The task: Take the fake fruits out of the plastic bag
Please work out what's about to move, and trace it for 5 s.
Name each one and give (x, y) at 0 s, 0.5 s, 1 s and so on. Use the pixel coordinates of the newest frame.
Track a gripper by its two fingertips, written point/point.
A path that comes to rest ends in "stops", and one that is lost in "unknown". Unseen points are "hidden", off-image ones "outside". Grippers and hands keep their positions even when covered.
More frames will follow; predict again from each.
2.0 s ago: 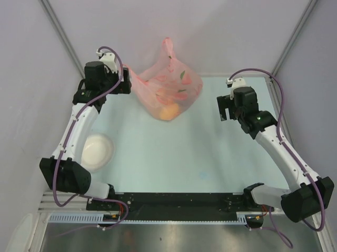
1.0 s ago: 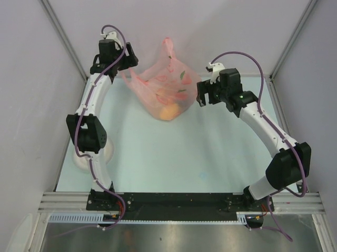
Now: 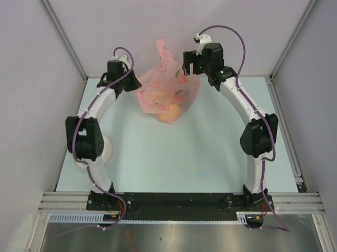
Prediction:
pink plastic bag: (168, 89) (168, 93) (173, 85) (181, 69) (187, 78) (191, 97) stops
white paper plate: (94, 152) (94, 152) (94, 152) (94, 152) (94, 152) (94, 152) (94, 152) (94, 152) (96, 152) (129, 144) (161, 150)
long yellow fruit: (161, 97) hidden hidden hidden hidden (181, 96) stops
red-orange mango: (167, 100) hidden hidden hidden hidden (188, 97) stops
plump yellow mango: (170, 113) (171, 114) (170, 107) (169, 94) (173, 96) (180, 105) (183, 106) stops
robot's left gripper: (141, 85)/(141, 85) (146, 91)/(146, 91) (146, 99)/(146, 99) (154, 47)/(154, 47) (161, 59)/(161, 59) (148, 102)/(159, 108) (80, 130)/(98, 130) (61, 148)/(79, 145) (76, 149)/(89, 148) (112, 139)/(117, 140) (149, 140)/(153, 141)
robot's right gripper: (183, 68)/(199, 64) (160, 56)/(176, 52) (168, 55)/(178, 54) (204, 35)/(204, 35) (229, 45)/(229, 45) (223, 110)/(223, 110) (220, 109)/(220, 109) (216, 109)/(216, 109) (213, 108)/(213, 108) (215, 107)/(215, 107) (222, 105)/(222, 105)

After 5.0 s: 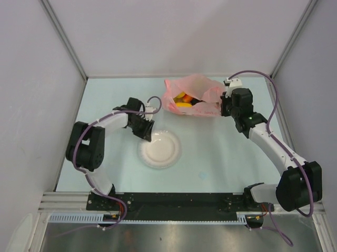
pink plastic bag: (193, 97) (196, 99) (196, 99) (195, 98) (195, 99) (195, 99) (194, 93) (196, 73) (199, 85) (199, 94) (197, 97)
white paper plate: (160, 149) (174, 160) (177, 163) stops
long yellow fruit: (181, 95) hidden hidden hidden hidden hidden hidden hidden (184, 88) (183, 92) (182, 95)
plump yellow mango: (183, 106) (188, 107) (189, 108) (189, 107) (190, 108) (190, 108) (185, 108) (183, 98) (184, 100) (184, 102) (182, 105)
robot's left gripper: (147, 139)/(151, 141) (166, 150)/(171, 153) (148, 112)/(157, 118) (174, 87)/(183, 91) (183, 90)/(189, 93) (184, 95)/(190, 99) (187, 86)/(187, 86) (174, 27)/(174, 27) (176, 77)/(176, 77) (174, 105)/(174, 105) (171, 102)/(171, 102)
robot's right gripper: (222, 105)/(222, 105) (222, 105)/(222, 105) (221, 105)/(221, 105) (220, 101)/(220, 101) (218, 101)/(218, 101) (217, 102)/(217, 102) (215, 90)/(215, 90) (233, 40)/(233, 40) (234, 84)/(234, 84) (215, 91)/(231, 85) (191, 97)/(193, 96)

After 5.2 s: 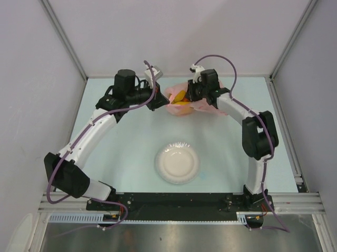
long yellow fruit: (181, 96) (179, 96) (180, 95) (186, 93) (186, 113) (177, 138) (173, 153) (176, 157) (179, 159) stops
robot's left gripper: (170, 102)/(170, 102) (167, 111)/(167, 111) (167, 114)/(167, 114) (168, 112)/(168, 112) (169, 110)/(169, 110) (167, 107)/(167, 107) (166, 107)/(166, 107) (166, 107)/(166, 107) (166, 108)/(166, 108) (165, 109)/(165, 109) (164, 111)/(164, 111)
robot's right gripper: (185, 96)/(187, 96) (175, 92)/(185, 92) (179, 94)/(184, 94) (186, 99)/(191, 97) (190, 120)/(193, 116) (182, 143)/(182, 138) (178, 156)/(178, 151) (175, 158)/(175, 147) (181, 110)/(185, 104) (184, 109)/(185, 108) (186, 102)/(187, 101)

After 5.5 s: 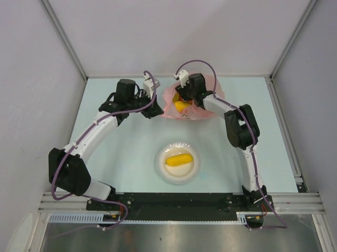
long yellow fruit: (179, 160) (179, 160) (179, 160) (179, 160) (179, 160) (179, 161) (180, 164) stops
red-orange mango: (186, 99) (185, 98) (184, 92) (189, 103) (183, 127) (175, 145) (175, 153) stops
robot's left gripper: (163, 112)/(163, 112) (163, 110)/(163, 110) (164, 110)/(164, 110) (165, 110)/(165, 110) (165, 110)/(165, 110) (162, 108)/(162, 108) (160, 110)/(160, 110) (161, 112)/(161, 112) (161, 114)/(161, 114) (158, 116)/(158, 116) (158, 117)/(158, 117)
robot's right gripper: (182, 96)/(188, 90) (181, 100)/(188, 94) (182, 98)/(186, 94) (188, 102)/(191, 97) (183, 131)/(184, 124) (175, 144)/(173, 138) (175, 156)/(172, 145) (180, 116)/(184, 109) (178, 101)/(184, 97) (176, 105)/(184, 96) (179, 111)/(185, 103)

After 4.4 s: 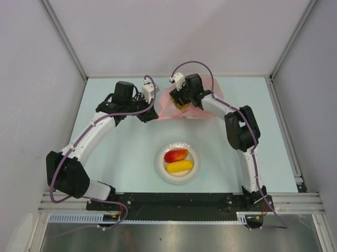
pink plastic bag: (192, 98) (192, 100) (193, 104) (194, 107) (195, 110) (194, 111) (194, 111) (193, 112) stops
plump yellow mango: (183, 106) (185, 107) (194, 114) (195, 116) (195, 117) (195, 118) (194, 116) (193, 114) (193, 112) (193, 111) (193, 115)
robot's left gripper: (158, 117)/(158, 117) (158, 117)/(158, 117) (156, 117)/(156, 117) (155, 122)/(155, 122) (156, 127)/(156, 127) (157, 125)/(157, 125) (158, 124)/(158, 124) (159, 121)/(159, 121) (159, 121)/(159, 121) (161, 119)/(161, 119) (164, 113)/(164, 113)
robot's right gripper: (176, 102)/(184, 94) (178, 111)/(185, 102) (190, 120)/(199, 111) (194, 122)/(203, 114) (200, 125)/(207, 117) (198, 119)/(204, 108) (190, 118)/(197, 106) (184, 123)/(188, 112) (184, 120)/(188, 111) (187, 111)/(192, 102) (187, 121)/(191, 110)

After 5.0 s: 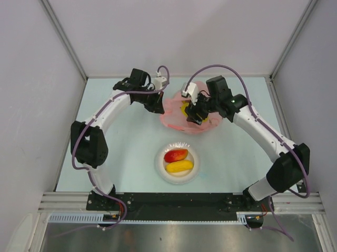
plump yellow mango: (194, 113) (181, 136) (176, 142) stops
robot's left gripper: (164, 112)/(164, 112) (164, 114)/(164, 114) (163, 114)/(163, 114) (164, 119)/(164, 119) (166, 120)/(166, 120) (166, 121)/(166, 121) (165, 121)/(165, 121) (165, 121)/(165, 121) (160, 119)/(160, 119) (161, 104)/(161, 104) (165, 111)/(165, 111)
robot's right gripper: (187, 119)/(192, 108) (178, 144)/(177, 133) (174, 150)/(170, 139) (174, 152)/(171, 142) (174, 154)/(171, 144) (174, 153)/(173, 143) (175, 155)/(172, 141) (174, 155)/(172, 142) (168, 153)/(168, 141) (162, 143)/(166, 132) (178, 104)/(184, 99)

